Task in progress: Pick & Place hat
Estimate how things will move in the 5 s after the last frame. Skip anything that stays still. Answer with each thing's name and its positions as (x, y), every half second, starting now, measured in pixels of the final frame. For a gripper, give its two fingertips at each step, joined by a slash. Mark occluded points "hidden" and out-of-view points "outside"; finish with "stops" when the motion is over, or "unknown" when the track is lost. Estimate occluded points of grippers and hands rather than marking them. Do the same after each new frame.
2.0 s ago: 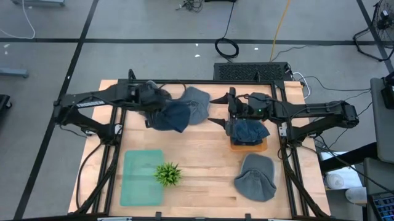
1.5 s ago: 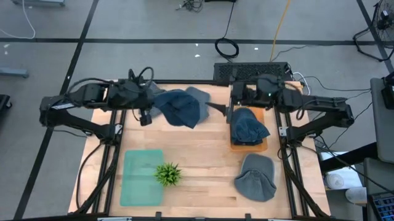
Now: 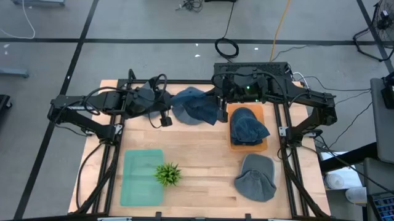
dark blue cap: (197, 106) (212, 107) (226, 109) (239, 109) (248, 107) (251, 106) (248, 112) (246, 119) (247, 125) stops
robot's left gripper: (180, 96)/(180, 97) (172, 93)/(174, 99) (160, 94)/(164, 103) (159, 97)/(162, 106) (159, 97)/(162, 106) (159, 98)/(162, 106) (160, 98)/(163, 108) (159, 98)/(163, 108) (160, 99)/(163, 108) (160, 100)/(163, 109) (161, 102)/(163, 112)
robot's right gripper: (201, 97)/(202, 96) (208, 92)/(208, 92) (223, 94)/(223, 94) (238, 96)/(238, 96) (251, 90)/(251, 90) (256, 86)/(256, 86) (252, 96)/(252, 96) (244, 113)/(244, 113) (251, 126)/(251, 126) (246, 137)/(246, 137) (242, 143)/(242, 132)

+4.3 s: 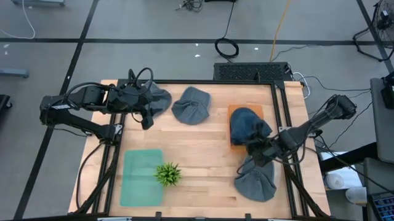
robot's right gripper: (246, 137)/(246, 137) (243, 140)/(242, 133) (237, 135)/(239, 121) (235, 131)/(235, 119) (234, 127)/(234, 116) (236, 118)/(241, 106) (250, 118)/(257, 107) (267, 122)/(272, 111) (254, 130)/(258, 119) (260, 127)/(264, 116) (252, 126)/(256, 115)

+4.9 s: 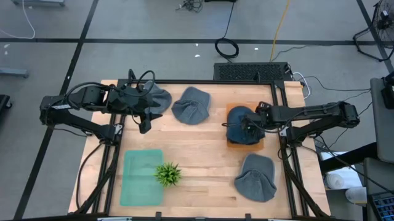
robot's left gripper: (161, 105)/(163, 115) (161, 105)/(163, 115) (160, 101)/(163, 110) (158, 99)/(163, 111) (149, 91)/(160, 100) (153, 83)/(163, 91) (161, 83)/(165, 94) (160, 86)/(162, 97) (160, 89)/(162, 98) (161, 94)/(161, 95) (158, 96)/(158, 97)
robot's right gripper: (251, 126)/(256, 115) (247, 117)/(252, 106) (215, 101)/(222, 87) (210, 116)/(212, 100) (210, 119)/(211, 103) (212, 125)/(212, 109) (213, 132)/(212, 116) stops

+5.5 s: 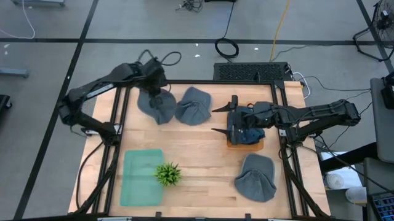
gray cap: (157, 105) (165, 99) (173, 93) (183, 90) (194, 90) (203, 89) (203, 89) (200, 93) (198, 96) (195, 95) (194, 102)
robot's left gripper: (159, 92)/(159, 92) (157, 88)/(158, 88) (163, 78)/(164, 78) (162, 61)/(162, 61) (174, 60)/(174, 60) (189, 70)/(189, 71) (188, 70)/(189, 70) (188, 70)/(189, 71) (189, 74)/(192, 79) (170, 76)/(173, 90) (155, 91)/(156, 107)
robot's right gripper: (211, 127)/(212, 111) (207, 124)/(209, 109) (207, 124)/(209, 109) (203, 114)/(208, 99) (193, 104)/(202, 91) (199, 97)/(211, 88) (200, 95)/(209, 89) (205, 92)/(206, 91) (206, 92)/(206, 92) (212, 89)/(212, 89) (215, 93)/(215, 93)

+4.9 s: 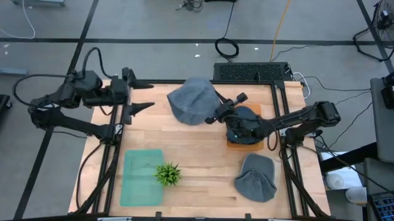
gray cap: (194, 99) (192, 111) (192, 119) (193, 118) (195, 118) (194, 118) (185, 118) (168, 116) (156, 118) (150, 132) (142, 149)
robot's left gripper: (155, 87)/(156, 103) (162, 98)/(163, 114) (175, 107)/(176, 122) (185, 114)/(185, 129) (191, 114)/(193, 126) (190, 118)/(190, 119) (186, 115)/(186, 116) (165, 104)/(165, 105) (153, 104)/(153, 105) (148, 121)/(148, 122) (139, 139)/(140, 140)
robot's right gripper: (215, 91)/(215, 91) (209, 108)/(209, 108) (207, 116)/(207, 116) (207, 117)/(207, 117) (207, 118)/(207, 118) (207, 117)/(207, 117) (205, 119)/(206, 117) (211, 116)/(215, 107) (212, 106)/(216, 94) stops

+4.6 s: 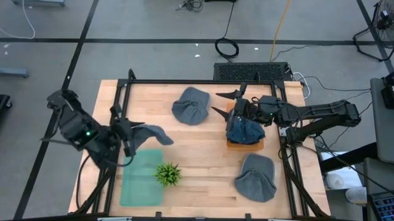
gray cap: (148, 135) (141, 152) (138, 160) (137, 165) (137, 169) (138, 173) stops
robot's left gripper: (145, 124)/(146, 125) (139, 141)/(139, 142) (134, 151)/(134, 152) (134, 152)/(134, 153) (132, 166)/(132, 167) (128, 174)/(128, 175) (133, 181)/(132, 184) (134, 170)/(133, 185) (134, 171)/(131, 189) (145, 172)/(145, 182) (147, 183)/(147, 184)

